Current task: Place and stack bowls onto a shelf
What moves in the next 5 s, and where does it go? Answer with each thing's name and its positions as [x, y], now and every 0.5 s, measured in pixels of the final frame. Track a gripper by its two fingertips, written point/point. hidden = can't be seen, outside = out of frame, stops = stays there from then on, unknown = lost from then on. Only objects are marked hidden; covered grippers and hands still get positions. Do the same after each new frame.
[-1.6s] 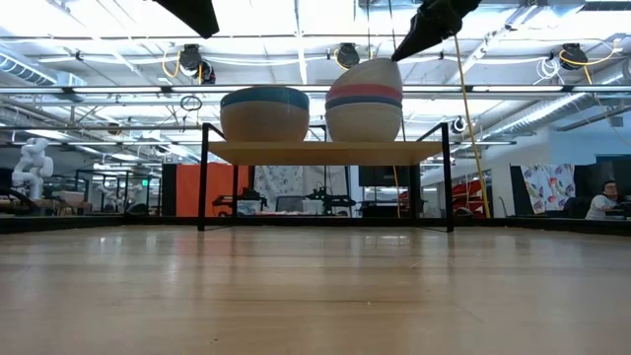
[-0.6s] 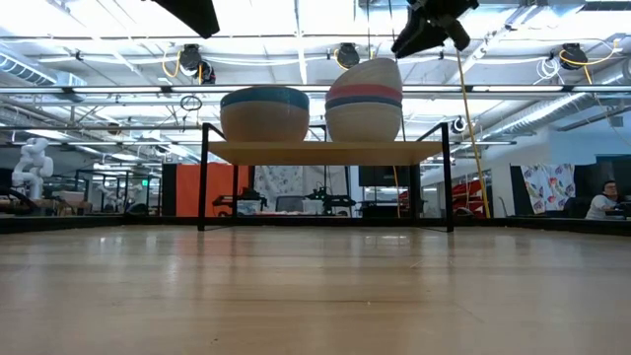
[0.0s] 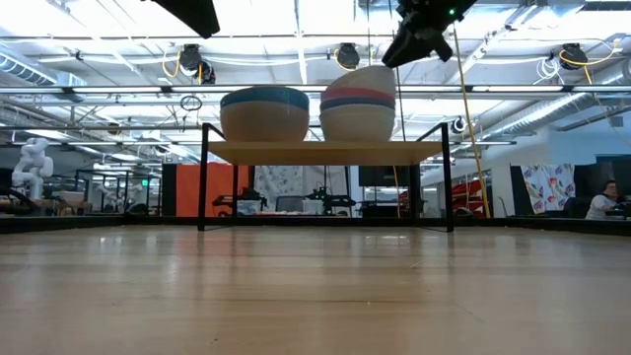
white bowl: [360, 91] [359, 90] [359, 90] [361, 88] [365, 80] [363, 72] [358, 67] [356, 88] [360, 100] [362, 108] [363, 108]
robot's right gripper: [388, 68]/[385, 64] [390, 50]/[388, 46] [387, 53]/[382, 49] [385, 74]/[380, 69] [384, 73]/[384, 73] [383, 69]/[383, 69] [371, 65]/[371, 65] [372, 84]/[372, 84] [378, 89]/[378, 89] [386, 96]/[386, 96] [389, 95]/[389, 95]

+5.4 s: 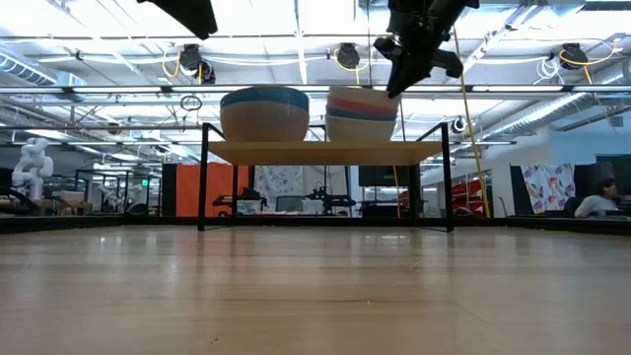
white bowl: [364, 108] [368, 108] [371, 107] [377, 99] [374, 94] [374, 95] [373, 95] [372, 92] [372, 86] [372, 90] [372, 91]
stack of pink, blue and white bowls: [362, 121] [365, 121] [367, 120] [374, 117] stops
robot's right gripper: [390, 94]/[390, 94] [394, 96]/[394, 96] [400, 96]/[400, 96] [408, 81]/[408, 81] [402, 78]/[402, 78] [400, 80]/[400, 80] [397, 78]/[396, 78] [397, 71]/[395, 71] [393, 61]/[391, 61] [395, 68]/[393, 67] [394, 67]/[394, 67]

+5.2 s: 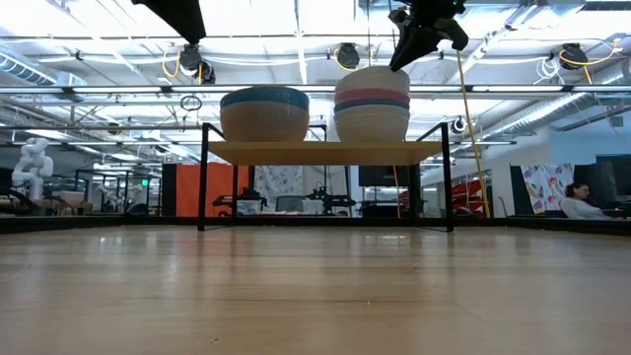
robot's left gripper: [208, 19]/[216, 11] [208, 19]/[216, 11] [208, 19]/[216, 11] [211, 14]/[218, 7] outside outside outside outside outside outside outside
robot's right gripper: [394, 67]/[393, 67] [393, 66]/[390, 65] [393, 44]/[390, 42] outside outside outside outside outside outside outside outside

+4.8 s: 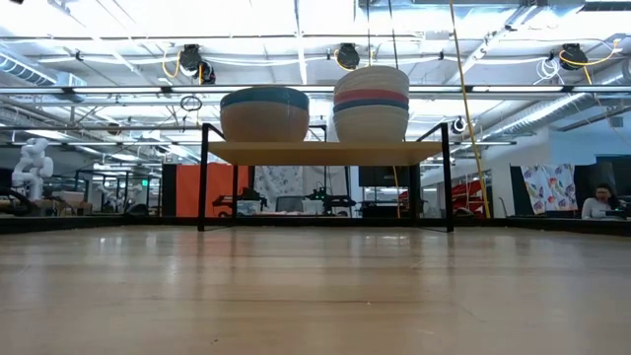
robot's left gripper: outside outside outside [131, 19]/[130, 9] [145, 54]/[147, 44] [152, 85]/[155, 77] [157, 95]/[159, 89] stops
robot's right gripper: outside outside [486, 7]/[485, 12] [474, 40]/[474, 44] [466, 67]/[466, 71] [465, 90]/[465, 93] [465, 98]/[465, 100] [467, 123]/[467, 125] [473, 151]/[473, 152] stops

